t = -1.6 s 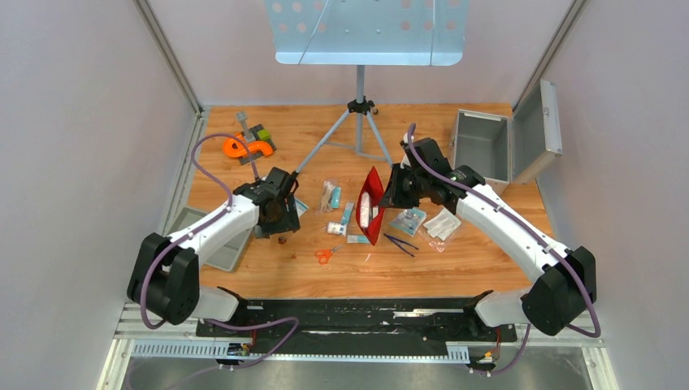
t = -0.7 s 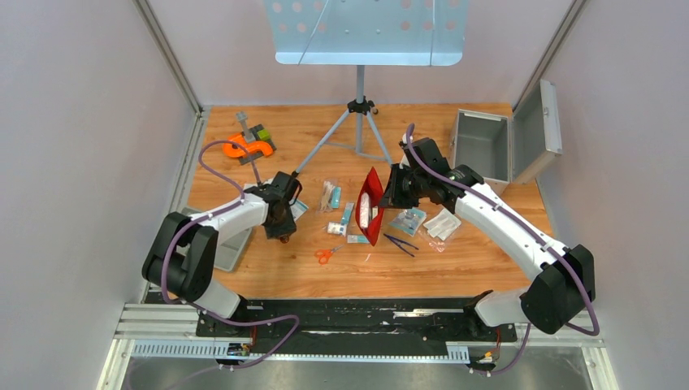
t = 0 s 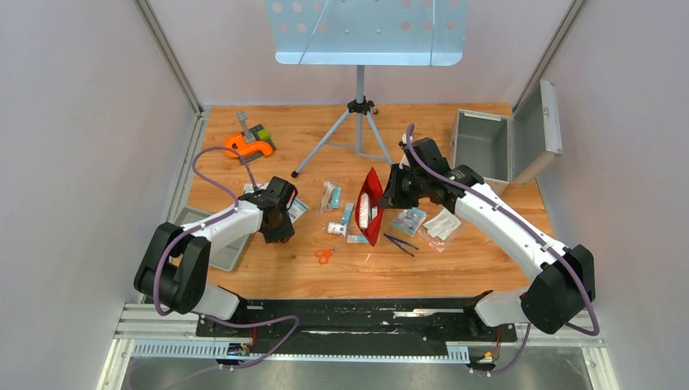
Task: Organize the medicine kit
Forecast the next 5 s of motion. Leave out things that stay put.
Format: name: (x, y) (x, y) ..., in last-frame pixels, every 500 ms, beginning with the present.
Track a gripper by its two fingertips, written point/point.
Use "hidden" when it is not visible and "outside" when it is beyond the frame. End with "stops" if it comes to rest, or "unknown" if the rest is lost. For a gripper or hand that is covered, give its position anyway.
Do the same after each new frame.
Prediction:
small brown bottle: (283, 238) hidden (306, 208) (351, 192) hidden hidden hidden hidden hidden hidden hidden
robot's left gripper: (278, 240)/(287, 237) (279, 238)/(286, 236) (301, 207)/(308, 206) (350, 188)/(356, 188) (363, 194)/(369, 194) (362, 196)/(378, 196) (324, 182)/(345, 182) (277, 212)/(300, 208) (276, 219)/(299, 210) (279, 203)/(305, 197) (286, 215)/(311, 209)

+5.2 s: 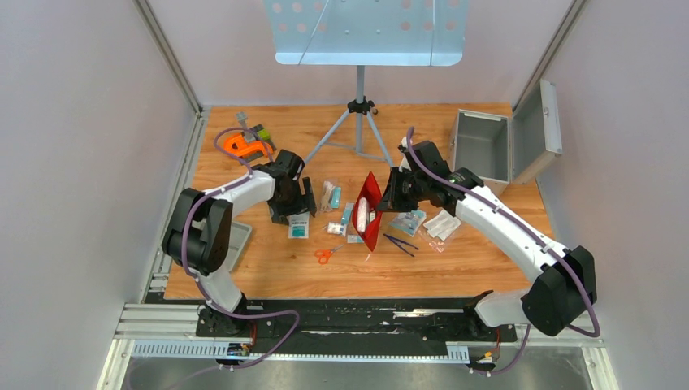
red zip pouch: (368, 211) (368, 211) (367, 211) (367, 211) (367, 211) (366, 210) (364, 208) (359, 212) (354, 213) (356, 221) (352, 221)
teal and white sachet: (298, 222) (297, 222) (296, 223) (295, 223) (296, 207) (336, 190) (355, 197) (355, 200) (349, 206) (345, 216) (353, 214)
robot's left gripper: (289, 223)/(314, 216) (288, 226)/(310, 220) (289, 226)/(301, 224) (290, 225)/(294, 224) (290, 210)/(290, 210) (331, 183)/(332, 183) (355, 200)/(356, 200) (359, 203)/(360, 203) (346, 204)/(346, 204) (339, 213)/(339, 213) (353, 215)/(354, 215)
robot's right gripper: (377, 208)/(378, 208) (377, 208)/(378, 208) (377, 207)/(378, 208) (377, 207)/(378, 208) (377, 207)/(378, 208) (376, 207)/(377, 207) (375, 204)/(376, 204) (365, 206)/(366, 206) (364, 210)/(365, 210) (365, 220)/(366, 221) (362, 218)/(363, 218)

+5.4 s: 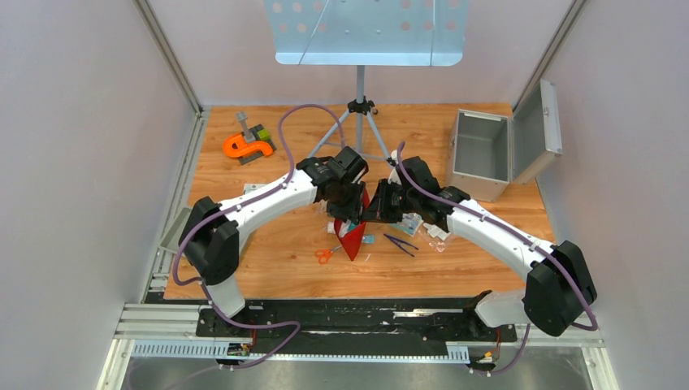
robot's left gripper: (347, 221)/(358, 222) (341, 207)/(359, 210) (329, 204)/(350, 207) (338, 205)/(354, 212) (345, 204)/(348, 206) (349, 204)/(349, 204) (347, 217)/(347, 217) (344, 214)/(358, 215) (340, 212)/(340, 212) (284, 193)/(294, 191) (253, 202)/(263, 193)

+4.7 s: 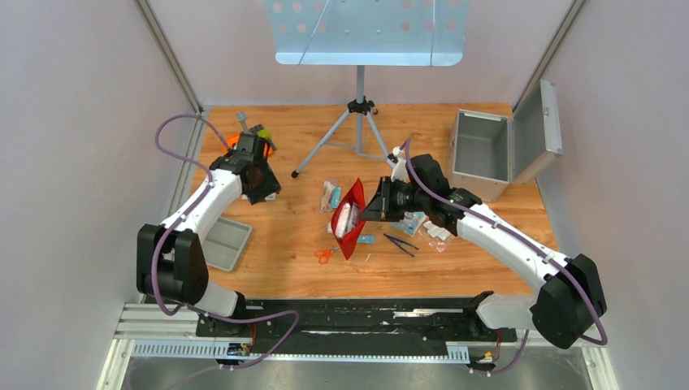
pale blue and white sachet: (261, 192) (261, 192) (264, 186) (266, 183) (266, 184) (268, 184) (270, 183) (272, 183) (272, 184) (271, 184) (290, 184)
robot's left gripper: (265, 199)/(277, 192) (250, 200)/(259, 190) (255, 194)/(260, 186) (257, 190)/(257, 190) (250, 186)/(267, 169) (253, 192)/(269, 178) (254, 190)/(270, 178) (258, 187)/(277, 174) (263, 186)/(280, 174) (269, 186)/(274, 183) (286, 204)/(293, 203)

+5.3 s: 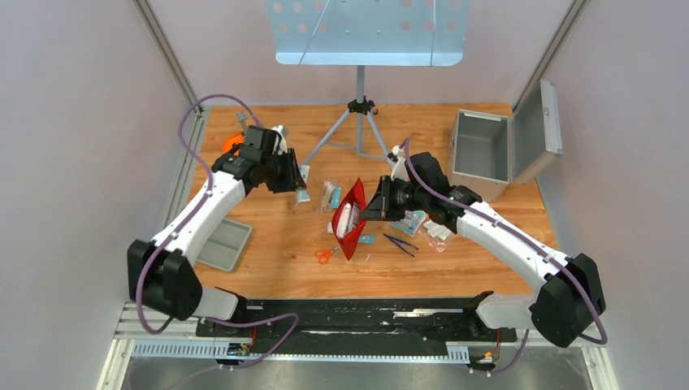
pale blue and white sachet: (303, 184) (346, 192) (357, 202) (354, 206) (350, 210) (347, 210) (348, 212) (338, 184) (340, 198) (343, 214) (342, 215)
robot's left gripper: (298, 188)/(306, 186) (343, 193)/(349, 194) (356, 206)/(361, 205) (356, 208)/(361, 206) (349, 215)/(362, 211) (347, 212)/(356, 210) (349, 212)/(349, 212) (339, 177)/(339, 177) (347, 199)/(347, 199) (345, 219)/(345, 219) (345, 217)/(345, 217)

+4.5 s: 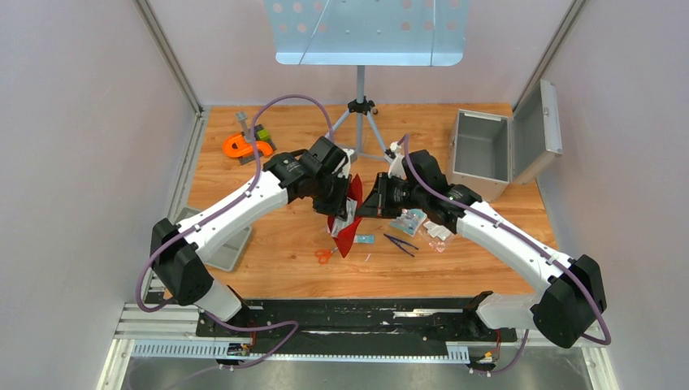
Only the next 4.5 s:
robot's left gripper: (346, 218)/(346, 218) (344, 217)/(344, 217) (342, 213)/(354, 215) (330, 199)/(345, 200) (329, 206)/(341, 208) (334, 212)/(335, 212) (327, 214)/(327, 214) (330, 208)/(330, 208) (332, 201)/(332, 201) (332, 199)/(332, 199)
robot's right gripper: (356, 213)/(357, 213) (355, 213)/(356, 213) (355, 213)/(356, 213) (358, 214)/(358, 214) (357, 219)/(358, 219) (349, 220)/(350, 220) (351, 211)/(362, 212) (353, 220)/(370, 225) (359, 218)/(368, 222) (361, 219)/(362, 219)

